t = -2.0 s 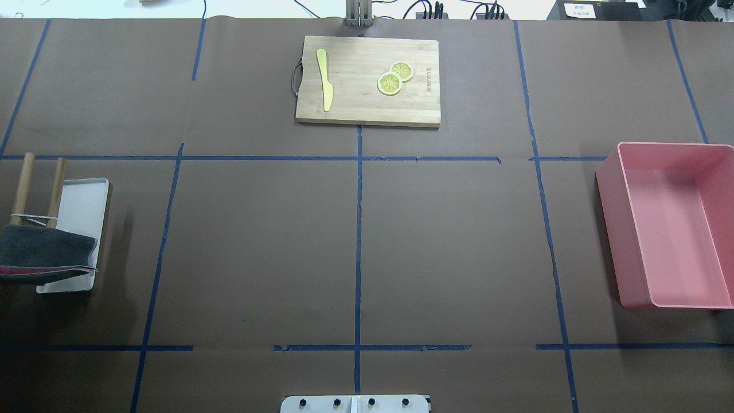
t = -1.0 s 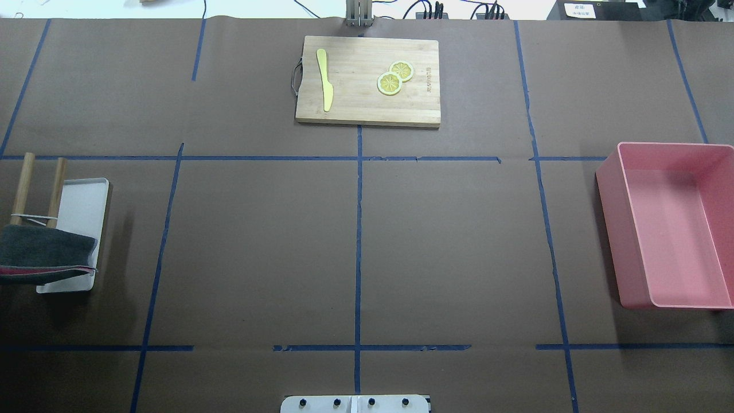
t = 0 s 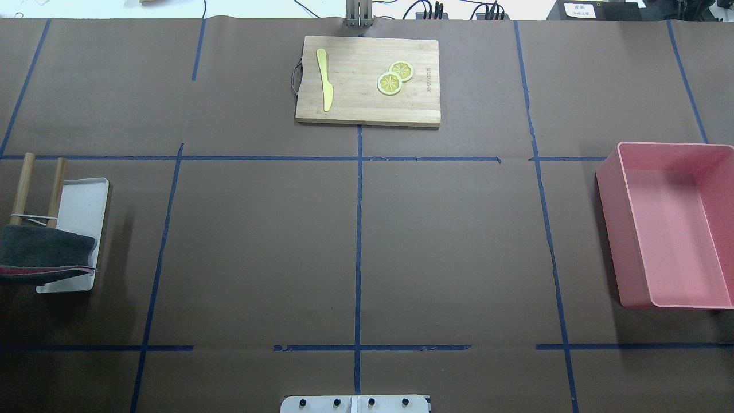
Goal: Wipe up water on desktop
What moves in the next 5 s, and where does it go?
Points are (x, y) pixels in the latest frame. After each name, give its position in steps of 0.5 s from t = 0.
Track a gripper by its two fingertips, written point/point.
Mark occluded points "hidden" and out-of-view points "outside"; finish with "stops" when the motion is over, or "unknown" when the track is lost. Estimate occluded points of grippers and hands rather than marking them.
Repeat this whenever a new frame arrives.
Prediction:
dark gray cloth with pink lining: (44, 255) (44, 255) (44, 255) (44, 255) (44, 255) (44, 255) (42, 257) (42, 258) (41, 257) (37, 251) (48, 224)
robot's left gripper: outside outside outside/(25, 220) outside/(30, 225) (9, 246)/(28, 231) (8, 247)/(27, 232) (13, 245)/(25, 235) (16, 243)/(22, 238) (19, 242)/(21, 241) (11, 240)/(12, 239) (4, 210)/(5, 209)

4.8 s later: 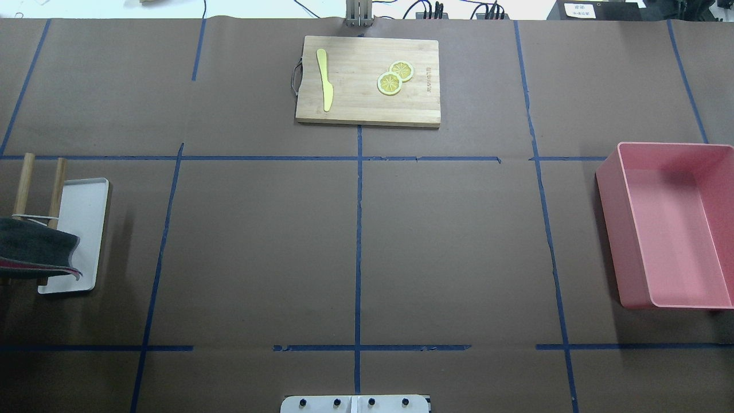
dark gray cloth with pink lining: (34, 248) (63, 198) (92, 148) (137, 121) (199, 118) (252, 112) (291, 127) (336, 156) (354, 164) (364, 168) (364, 168)
robot's left gripper: (6, 229)/(7, 228) (8, 182)/(9, 181) (43, 120)/(45, 118) (116, 104)/(118, 102) (181, 97)/(183, 96) (239, 89)/(241, 87) (282, 107)/(283, 106) (327, 140)/(328, 139) (353, 150)/(355, 149) stops
robot's right gripper: outside outside outside (602, 63)/(642, 45) (480, 87)/(516, 59) (410, 148)/(445, 114) (380, 177)/(417, 142) (368, 192)/(405, 156) (365, 200)/(401, 164) (365, 200)/(393, 171) (378, 186)/(380, 185)

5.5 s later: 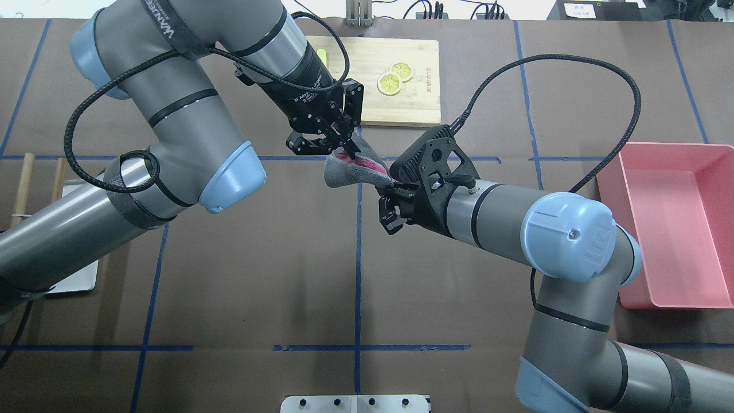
dark gray cloth with pink lining: (364, 169) (369, 200) (393, 180) (465, 178) (505, 206) (524, 230) (517, 230) (503, 240) (487, 253) (465, 271) (456, 274)
robot's left gripper: (352, 153)/(357, 148) (326, 159)/(365, 120) (277, 148)/(316, 104) (187, 125)/(228, 78) (60, 111)/(111, 71) (3, 98)/(55, 60) outside/(44, 54) outside/(37, 49) outside/(31, 45) outside/(1, 58) outside
robot's right gripper: (379, 187)/(381, 185) (384, 185)/(386, 183) (435, 152)/(437, 150) (497, 155)/(500, 154) (548, 186)/(550, 184) (562, 211)/(564, 209) (533, 221)/(534, 219) (508, 236)/(509, 235) (478, 263)/(480, 261) (451, 282)/(453, 280) (467, 258)/(468, 257)

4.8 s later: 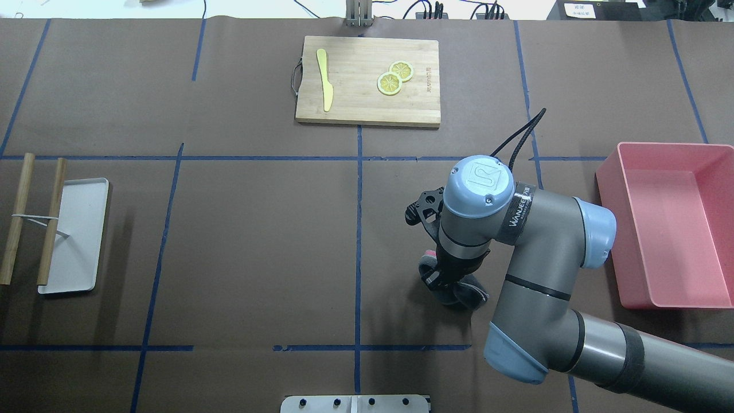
dark gray cloth with pink lining: (452, 281) (467, 259) (516, 198) (516, 193) (490, 223) (454, 245) (465, 194) (526, 140) (671, 117) (712, 164) (703, 210)
robot's right gripper: (452, 275)/(454, 273) (492, 235)/(494, 234) (548, 190)/(550, 189) (543, 192)/(545, 191) (492, 234)/(494, 233) (441, 264)/(443, 263) (441, 220)/(444, 220) (541, 136)/(544, 136) (699, 120)/(702, 120) outside outside

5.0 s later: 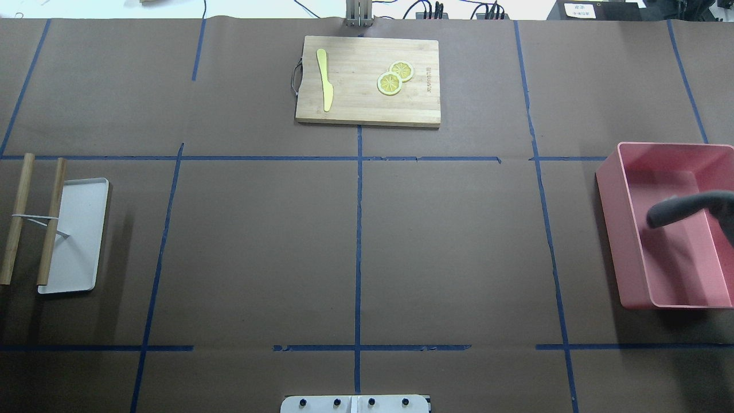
dark gray cloth with pink lining: (702, 213) (689, 242) stops

